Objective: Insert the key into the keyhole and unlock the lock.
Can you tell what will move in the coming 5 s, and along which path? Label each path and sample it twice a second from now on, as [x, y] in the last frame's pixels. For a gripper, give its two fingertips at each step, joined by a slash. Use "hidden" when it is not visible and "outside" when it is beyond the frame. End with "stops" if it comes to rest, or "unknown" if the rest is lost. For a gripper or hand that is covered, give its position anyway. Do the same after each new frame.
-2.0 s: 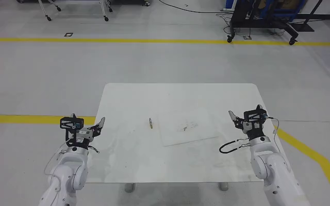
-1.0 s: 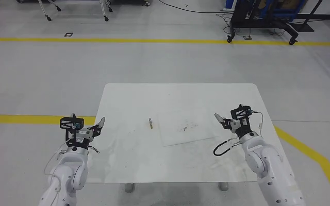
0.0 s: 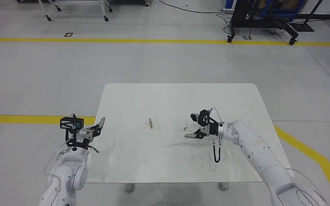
small metal key: [185, 129] [185, 129] [185, 128] [187, 126] [188, 125] [189, 125] [189, 125] [189, 125] [189, 125] [191, 122] [192, 121]
robot's left gripper: [74, 115]/[107, 119] [74, 115]/[107, 119] [74, 115]/[107, 119] [74, 115]/[107, 119] [74, 115]/[107, 119] [104, 113]/[132, 125] [119, 115]/[145, 131] [160, 109]/[176, 132] [166, 112]/[180, 136] [166, 112]/[180, 135] [162, 107]/[180, 128]
robot's right gripper: [185, 138]/[192, 115] [184, 138]/[187, 120] [183, 129]/[183, 127] [185, 125]/[185, 125] [187, 124]/[188, 123] [187, 124]/[188, 123] [187, 124]/[188, 123] [187, 124]/[188, 123] [187, 124]/[188, 123] [189, 121]/[190, 120] [191, 120]/[191, 120]

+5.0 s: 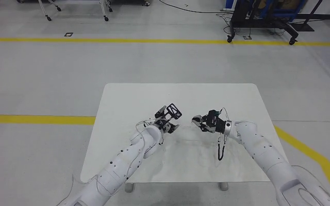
small metal key: [192, 121] [190, 114] [188, 108] [181, 106] [177, 108] [174, 110] [174, 110] [173, 111] [174, 111] [177, 116] [180, 124]
robot's left gripper: [162, 107]/[180, 128] [152, 100]/[172, 119] [169, 108]/[174, 122] [173, 108]/[171, 114] [173, 110]/[173, 114] [173, 110]/[173, 112] [173, 110]/[174, 112] [174, 111]/[174, 111] [173, 111]/[173, 111] [178, 119]/[178, 119] [180, 124]/[180, 124]
robot's right gripper: [191, 120]/[191, 120] [198, 105]/[198, 105] [193, 103]/[193, 103] [184, 101]/[184, 101] [178, 104]/[178, 104] [176, 106]/[176, 106] [175, 106]/[175, 106] [175, 107]/[175, 107] [177, 111]/[177, 104] [183, 124]/[186, 111] [182, 125]/[183, 120]

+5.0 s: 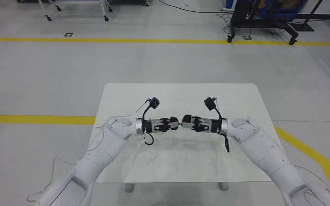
small metal key: [180, 124] [180, 124] [182, 123] [190, 117] [194, 113] stops
robot's left gripper: [180, 124]/[180, 124] [180, 124]/[180, 124] [178, 122]/[179, 124] [161, 110]/[168, 124] [146, 112]/[165, 128] [143, 116]/[162, 129] [148, 119]/[156, 124] [150, 119]/[155, 122] [152, 121]/[153, 121] [150, 119]/[155, 122] [149, 119]/[154, 122]
robot's right gripper: [182, 125]/[183, 120] [181, 124]/[182, 122] [183, 122]/[183, 122] [196, 113]/[196, 113] stops

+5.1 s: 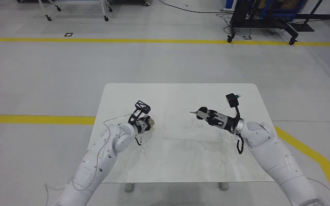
small metal key: [194, 112] [194, 112] [194, 112] [194, 112] [194, 110] [194, 106] [191, 108] [187, 118] [184, 125] [181, 132] [181, 128]
brass padlock: [151, 122] [153, 120] [160, 122] [167, 122] [171, 118] [172, 109] [171, 110] [171, 118] [170, 121] [170, 124] [171, 126]
robot's left gripper: [151, 120]/[151, 121] [153, 117]/[153, 117] [158, 120]/[158, 120] [171, 116]/[171, 116] [173, 119]/[173, 119] [174, 106]/[174, 106] [176, 106]/[176, 106] [170, 112]/[170, 112] [171, 114]/[171, 114] [172, 123]/[172, 123] [172, 125]/[172, 124]
robot's right gripper: [196, 112]/[196, 112] [196, 112]/[196, 112] [196, 112]/[196, 112] [196, 112]/[196, 112] [196, 112]/[196, 112] [196, 104]/[196, 104] [195, 104]/[195, 104] [190, 116]/[190, 116] [183, 120]/[183, 120] [182, 132]/[182, 132] [181, 129]/[181, 129]

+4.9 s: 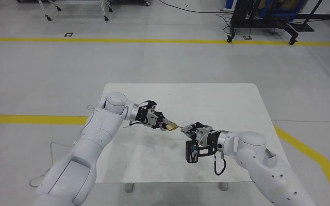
small metal key: [181, 128] [179, 130] [182, 125] [184, 127] [183, 124] [184, 122] [184, 119] [180, 125] [177, 127] stops
robot's left gripper: [172, 124]/[172, 124] [172, 125]/[172, 125] [172, 122]/[172, 121] [173, 122]/[174, 122] [174, 124]/[174, 124] [173, 117]/[173, 117] [176, 120]/[176, 119] stops
robot's right gripper: [182, 128]/[182, 128] [178, 131]/[178, 130] [182, 126]/[182, 126] [185, 127]/[185, 127] [179, 128]/[179, 128] [184, 122]/[184, 122] [185, 119]/[185, 119] [179, 125]/[179, 125] [177, 128]/[177, 128] stops

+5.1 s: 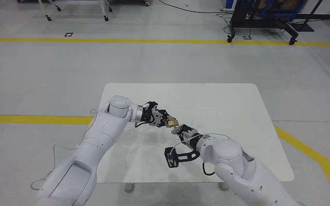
small metal key: [175, 127] [176, 126] [177, 125] [177, 125] [178, 123] [180, 123] [179, 124] [179, 123] [179, 122] [180, 118] [181, 113]
brass padlock: [172, 122] [173, 121] [174, 121] [174, 121] [174, 121] [174, 120] [173, 120] [173, 119] [173, 117] [172, 112] [170, 108]
robot's left gripper: [177, 121]/[177, 121] [177, 120]/[178, 120] [178, 120]/[178, 120] [178, 121]/[178, 120] [178, 120]/[178, 120] [177, 119]/[177, 119] [177, 118]/[177, 118] [177, 119]/[177, 119] [176, 114]/[176, 114] [175, 104]/[175, 104] [172, 102]/[172, 102]
robot's right gripper: [175, 128]/[175, 128] [177, 127]/[177, 127] [177, 124]/[177, 123] [177, 124]/[177, 123] [179, 125]/[179, 119] [180, 123]/[180, 122] [181, 123]/[181, 123] [179, 123]/[179, 123] [182, 121]/[182, 120] [176, 115]/[176, 115] [181, 112]/[181, 112]

